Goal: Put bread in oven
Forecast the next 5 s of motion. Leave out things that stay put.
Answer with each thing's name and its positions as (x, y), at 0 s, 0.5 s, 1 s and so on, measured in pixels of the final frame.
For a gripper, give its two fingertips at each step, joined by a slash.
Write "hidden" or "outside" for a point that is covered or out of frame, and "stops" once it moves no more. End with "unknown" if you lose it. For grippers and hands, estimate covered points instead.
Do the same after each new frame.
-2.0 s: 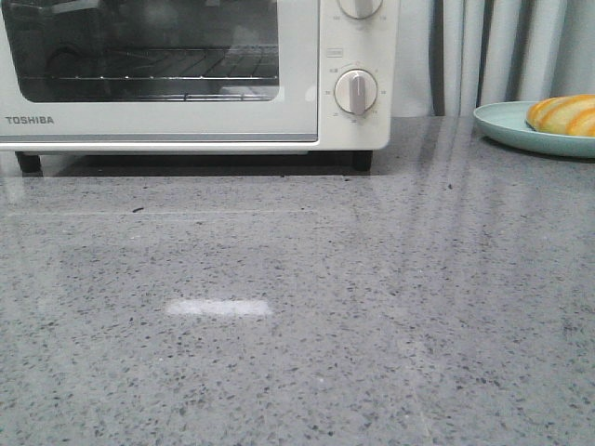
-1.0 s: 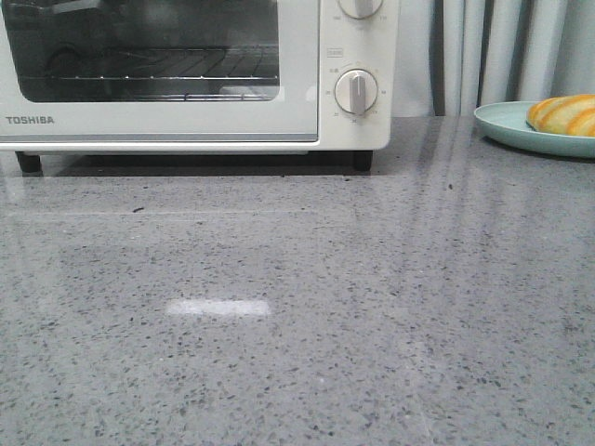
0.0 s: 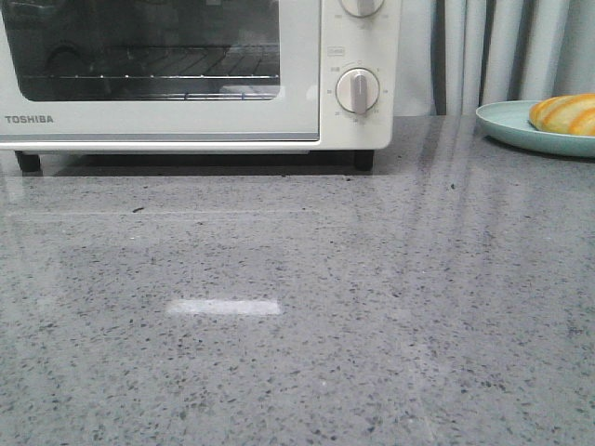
toaster oven door: (156, 65) (156, 65) (156, 65) (156, 65) (155, 108) (154, 151) (153, 186) stops
black robot gripper: outside outside outside outside outside outside outside outside (568, 34)/(593, 24) (570, 70)/(593, 72) (572, 106)/(593, 120)

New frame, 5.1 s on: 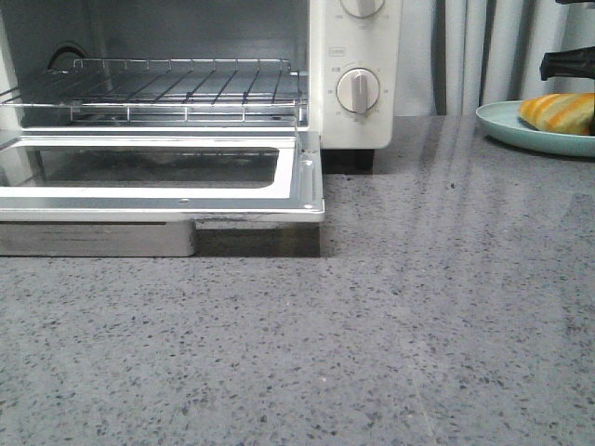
striped croissant bread: (565, 114) hidden hidden (105, 20) (155, 46) (168, 63) stops
black robot gripper: (573, 113)/(593, 130) outside outside (139, 26)/(163, 36) (160, 46)/(219, 46) (149, 52)/(249, 36) outside outside outside outside outside

